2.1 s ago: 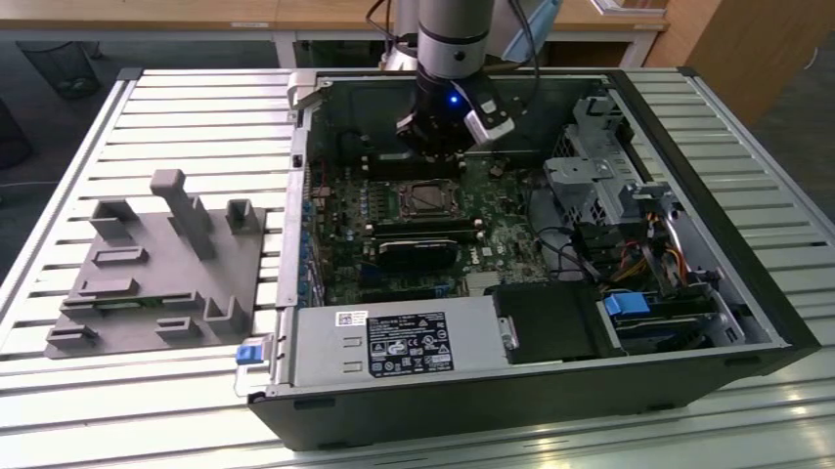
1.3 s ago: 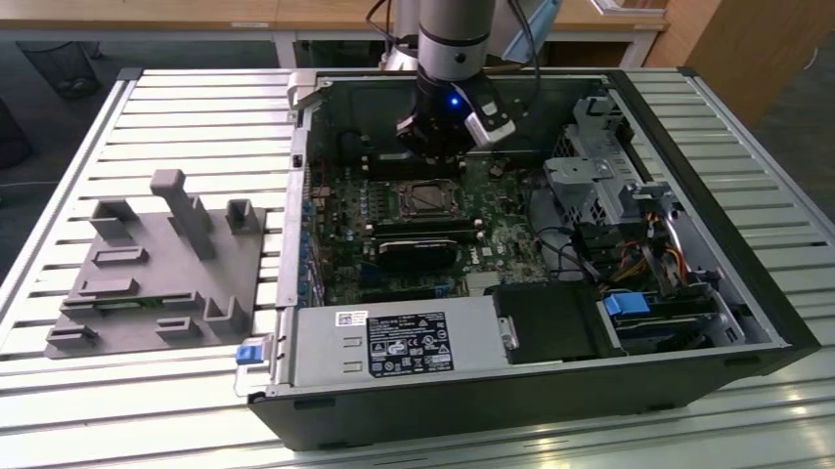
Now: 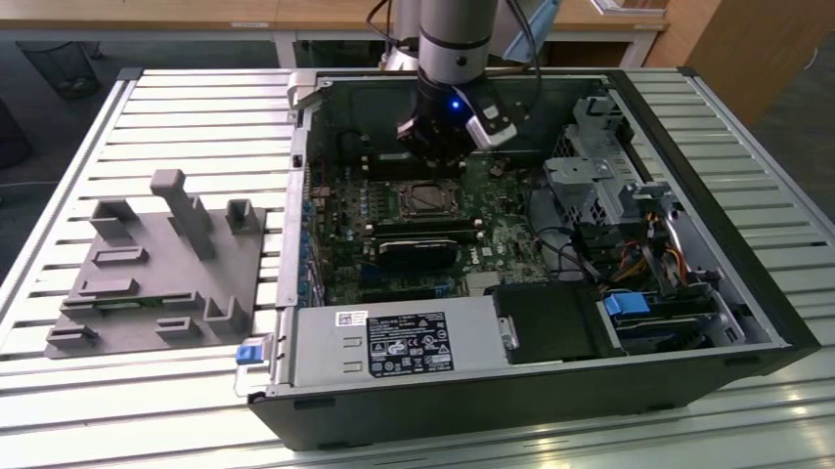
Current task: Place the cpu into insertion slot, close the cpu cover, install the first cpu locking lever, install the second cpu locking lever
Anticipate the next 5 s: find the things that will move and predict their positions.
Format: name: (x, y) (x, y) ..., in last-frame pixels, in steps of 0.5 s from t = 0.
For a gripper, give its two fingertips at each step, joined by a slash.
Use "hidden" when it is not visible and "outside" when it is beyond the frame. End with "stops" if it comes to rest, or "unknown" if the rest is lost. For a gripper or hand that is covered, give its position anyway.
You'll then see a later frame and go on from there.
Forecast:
gripper: (438, 185)/(438, 185) (439, 187)/(439, 187) (439, 189)/(439, 189) (440, 189)/(439, 189) (441, 181)/(440, 181) (442, 175)/(441, 175) (443, 182)/(443, 182) (444, 190)/(444, 190) (444, 195)/(444, 195) (444, 200)/(444, 200) (444, 204)/(444, 204)

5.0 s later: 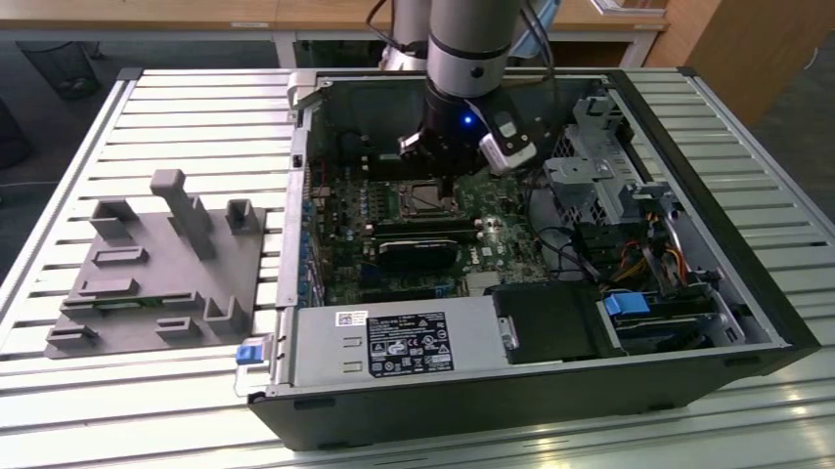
metal cpu locking lever: (447, 203) (444, 204) (440, 204) (436, 205) (433, 207) (429, 210) (428, 211) stops
gripper: (444, 204)/(444, 204) (442, 208)/(441, 208) (432, 210)/(432, 210) (425, 212)/(424, 212) (424, 215)/(423, 215) (415, 217)/(414, 217) (413, 221)/(413, 221) (411, 222)/(411, 222) (410, 225)/(410, 225) stops

